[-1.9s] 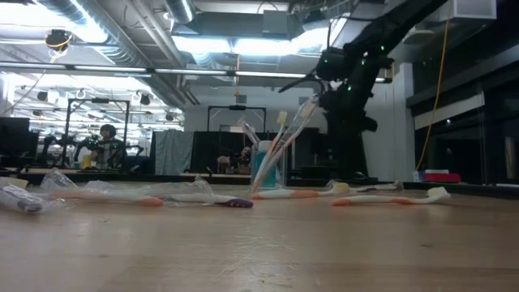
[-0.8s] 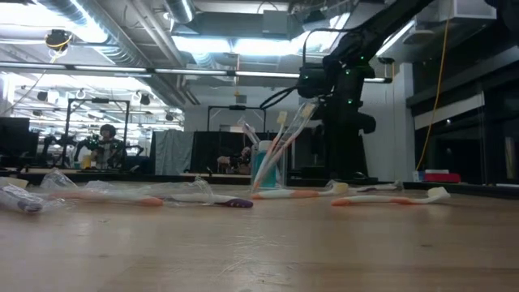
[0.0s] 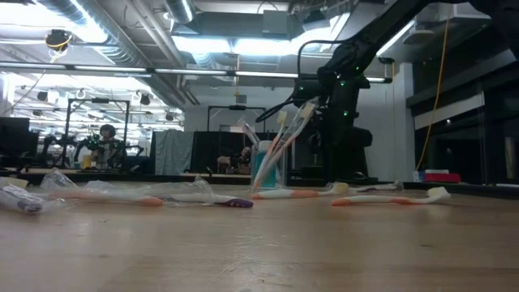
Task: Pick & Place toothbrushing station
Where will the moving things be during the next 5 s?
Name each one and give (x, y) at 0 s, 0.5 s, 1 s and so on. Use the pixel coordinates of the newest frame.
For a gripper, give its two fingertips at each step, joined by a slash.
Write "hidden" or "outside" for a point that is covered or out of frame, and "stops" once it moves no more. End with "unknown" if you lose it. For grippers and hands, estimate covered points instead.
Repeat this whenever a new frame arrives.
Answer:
wrapped purple toothbrush: (367, 187) (369, 187) (366, 180) (345, 154) (301, 101) (275, 104) (262, 115) (257, 139) (256, 144) stops
robot's right gripper: (329, 181)/(324, 180) (328, 188)/(326, 187) (329, 176)/(329, 176) (313, 114)/(313, 114) (281, 54)/(281, 54) (260, 60)/(260, 60) (255, 81)/(255, 81) (253, 60)/(255, 66) (245, 43)/(244, 52) (300, 137)/(298, 145) (454, 137)/(449, 142)

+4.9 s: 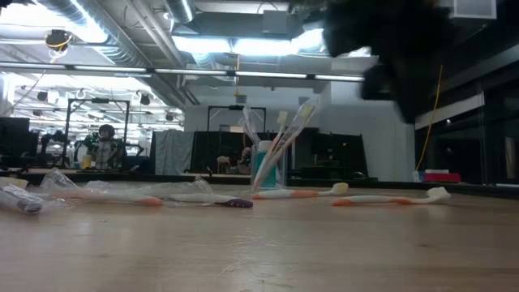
robot's right gripper: (417, 118)/(412, 125) outside outside outside outside outside outside (489, 118)/(486, 125) outside outside outside

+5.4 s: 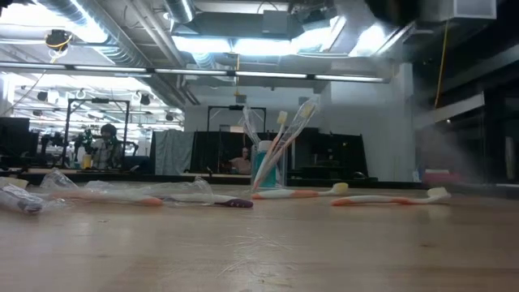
wrapped purple toothbrush: (434, 130) (275, 45) (268, 85) (261, 114) (262, 124) (263, 134) (263, 140) (261, 142) (261, 142) (261, 142) hidden
robot's right gripper: (325, 9)/(325, 10) outside (259, 40)/(259, 40) (250, 69)/(250, 69) (255, 102)/(255, 102) (256, 104)/(263, 108) (267, 97)/(274, 102) (262, 48)/(266, 59) (255, 115)/(258, 123) (238, 175)/(242, 180) (219, 185)/(224, 189)

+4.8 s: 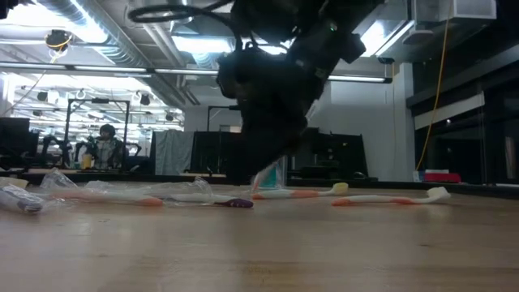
wrapped purple and white toothbrush: (177, 196) (177, 196) (179, 195) (179, 195) (180, 195) (191, 196) (200, 196) (208, 178) (233, 95) (265, 19) (274, 41)
robot's right gripper: (230, 179)/(234, 182) (217, 197)/(221, 200) (191, 174)/(197, 179) (173, 147)/(179, 152) (173, 188)/(179, 191) (178, 214)/(184, 216) (195, 224)/(200, 225) (206, 211)/(207, 211) (208, 111)/(209, 111) (226, 33)/(227, 34) outside

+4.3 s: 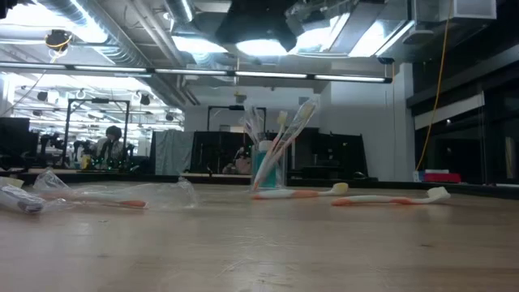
wrapped purple and white toothbrush: (261, 10) (270, 32) (279, 54) (284, 78) (272, 107) (262, 119) (260, 133) (261, 136) (261, 138) stops
robot's right gripper: (217, 46)/(218, 46) outside (280, 14)/(280, 15) (281, 81)/(281, 81) (275, 105)/(275, 106) (265, 110)/(265, 111) (265, 124)/(265, 124) (264, 130)/(265, 130) (265, 117)/(265, 118) (261, 126)/(261, 127) (264, 137)/(264, 138)

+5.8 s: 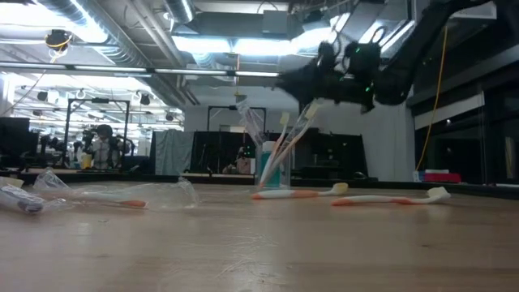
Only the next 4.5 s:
wrapped orange toothbrush: (76, 195) (76, 195) (76, 195) (87, 196) (140, 198) (217, 201) (235, 202) (235, 202) (251, 202) (264, 203)
robot's left gripper: outside (58, 61)/(70, 52) (22, 129)/outside (58, 166)/(40, 171) (96, 197)/(87, 200) (249, 114)/(258, 102) (156, 118)/(182, 105) (144, 152)/(179, 133) (156, 198)/(183, 190) (193, 188)/(212, 185)
robot's right gripper: (276, 77)/(275, 84) (320, 3)/(314, 16) outside outside outside outside outside outside outside outside

